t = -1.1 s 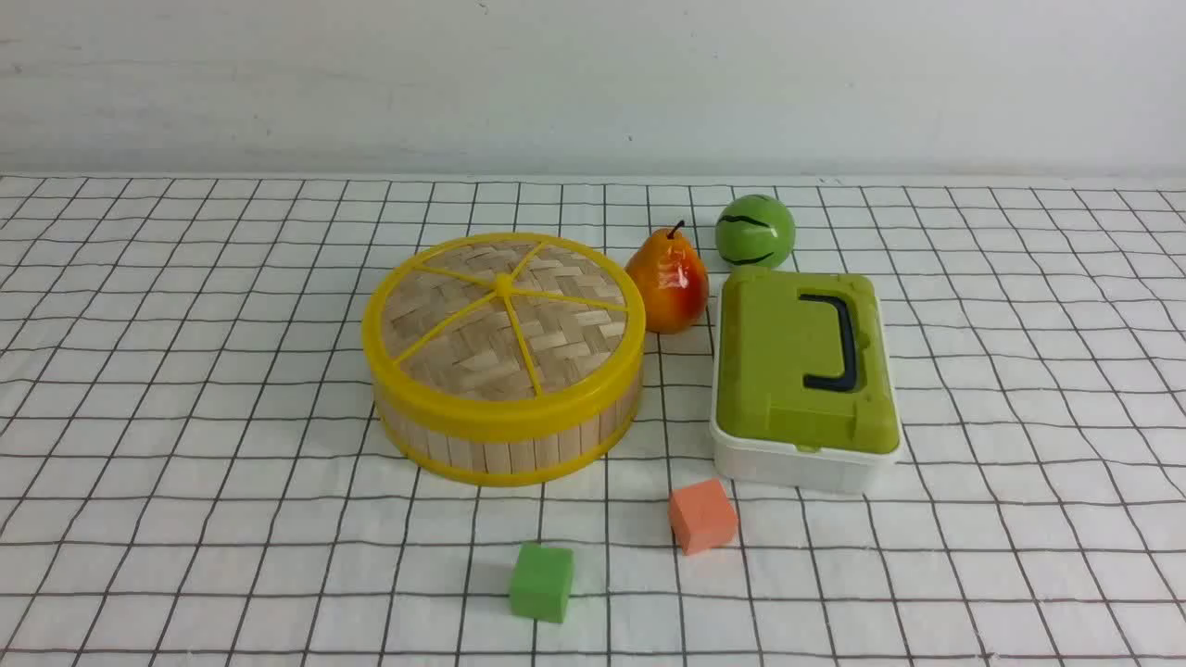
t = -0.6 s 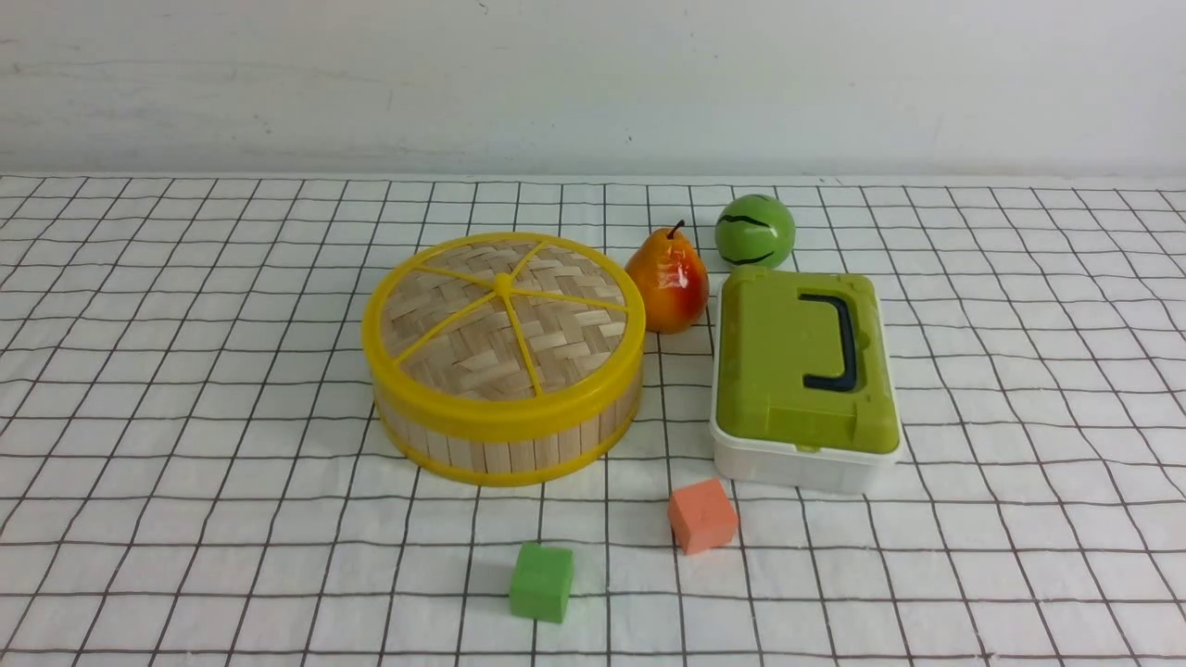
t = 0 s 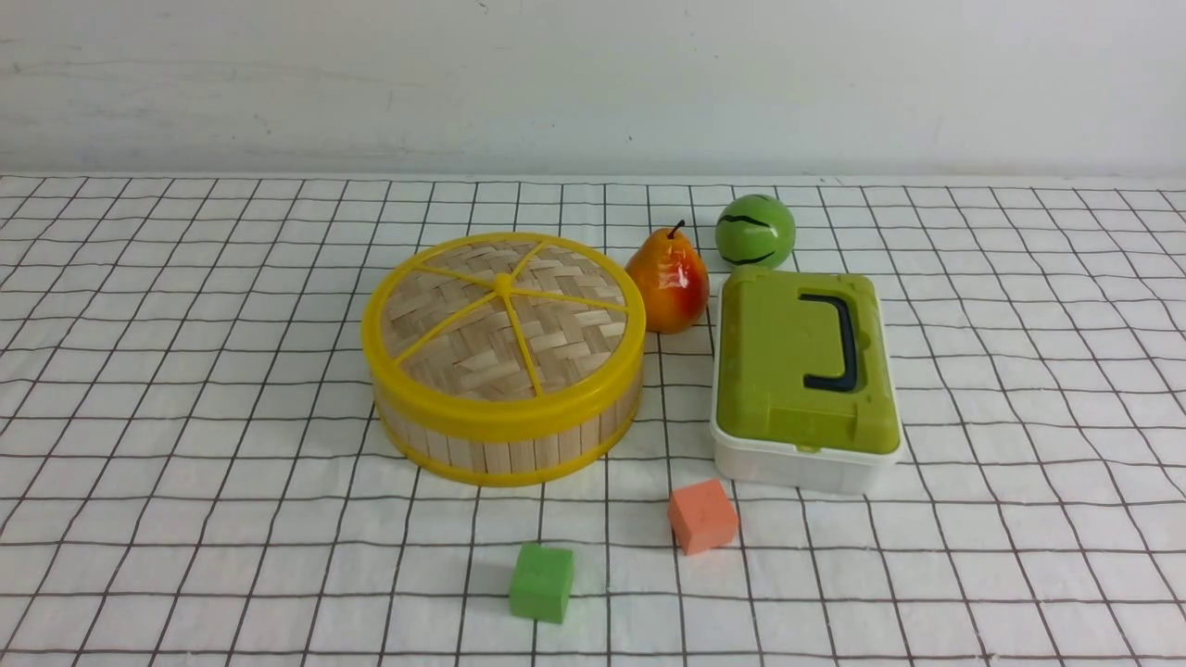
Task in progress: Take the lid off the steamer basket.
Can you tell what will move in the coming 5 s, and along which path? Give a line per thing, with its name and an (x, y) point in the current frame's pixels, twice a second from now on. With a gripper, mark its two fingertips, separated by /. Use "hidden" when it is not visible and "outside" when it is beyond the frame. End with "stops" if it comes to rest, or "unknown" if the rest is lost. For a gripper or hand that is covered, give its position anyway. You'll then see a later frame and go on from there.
yellow-rimmed woven steamer lid: (504, 330) (504, 330) (504, 330) (504, 330) (504, 330) (504, 330) (504, 330) (388, 282) (96, 163) (200, 398) (206, 406)
black robot gripper: outside outside outside outside (256, 289)/(239, 280) (458, 269)/(439, 262) (491, 279)/(472, 276) (392, 232)/(369, 234) (95, 100)/(63, 106) (189, 335)/(159, 348) outside

